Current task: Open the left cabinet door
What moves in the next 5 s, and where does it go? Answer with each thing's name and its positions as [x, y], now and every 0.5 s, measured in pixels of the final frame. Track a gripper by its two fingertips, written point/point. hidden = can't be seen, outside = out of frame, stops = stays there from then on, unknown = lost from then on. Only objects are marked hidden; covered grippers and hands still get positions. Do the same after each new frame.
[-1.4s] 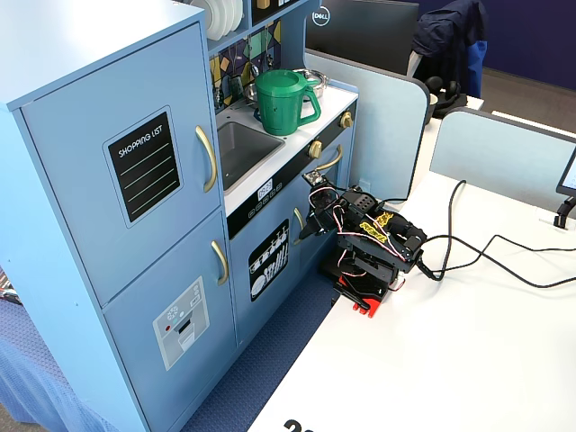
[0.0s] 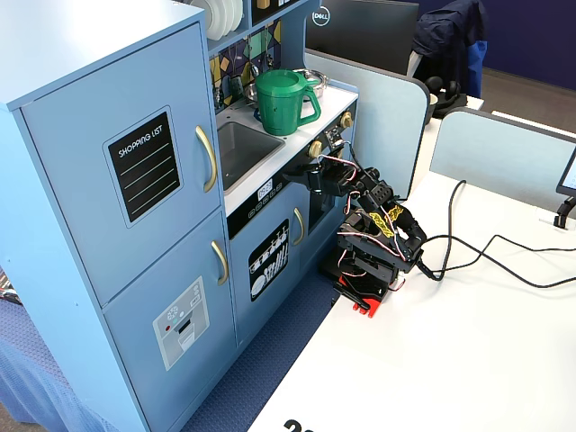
blue cabinet door with shopping list: [134, 160] [134, 160] [134, 160] [134, 160] [134, 160] [134, 160] [134, 160] [134, 160] [137, 161] [143, 164] [149, 166]
black robot gripper: [283, 172]/[282, 175] [276, 153]/[272, 161] [266, 143]/[259, 157] [251, 148]/[244, 166] [235, 153]/[228, 175] [228, 155]/[225, 176] [217, 168]/[215, 187] [205, 167]/[203, 186] [203, 172]/[204, 193] [212, 183]/[214, 205] [235, 182]/[236, 207]

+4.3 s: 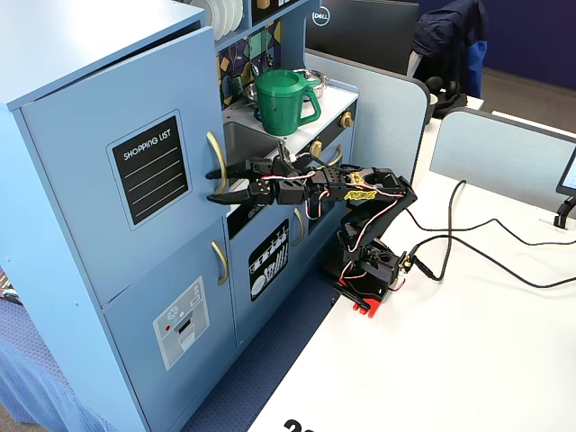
blue cabinet door with shopping list: [140, 162] [149, 166] [149, 166] [149, 166] [149, 166] [154, 171] [163, 179] [166, 185] [169, 191] stops
black robot gripper: [205, 176]/[206, 198] [223, 192]/[227, 215] [252, 168]/[249, 194] [257, 156]/[253, 176] [244, 156]/[240, 176] [236, 168]/[235, 191] [240, 184]/[241, 207] [239, 188]/[242, 212] [239, 193]/[242, 218] [252, 202]/[255, 222] [270, 213]/[271, 225]

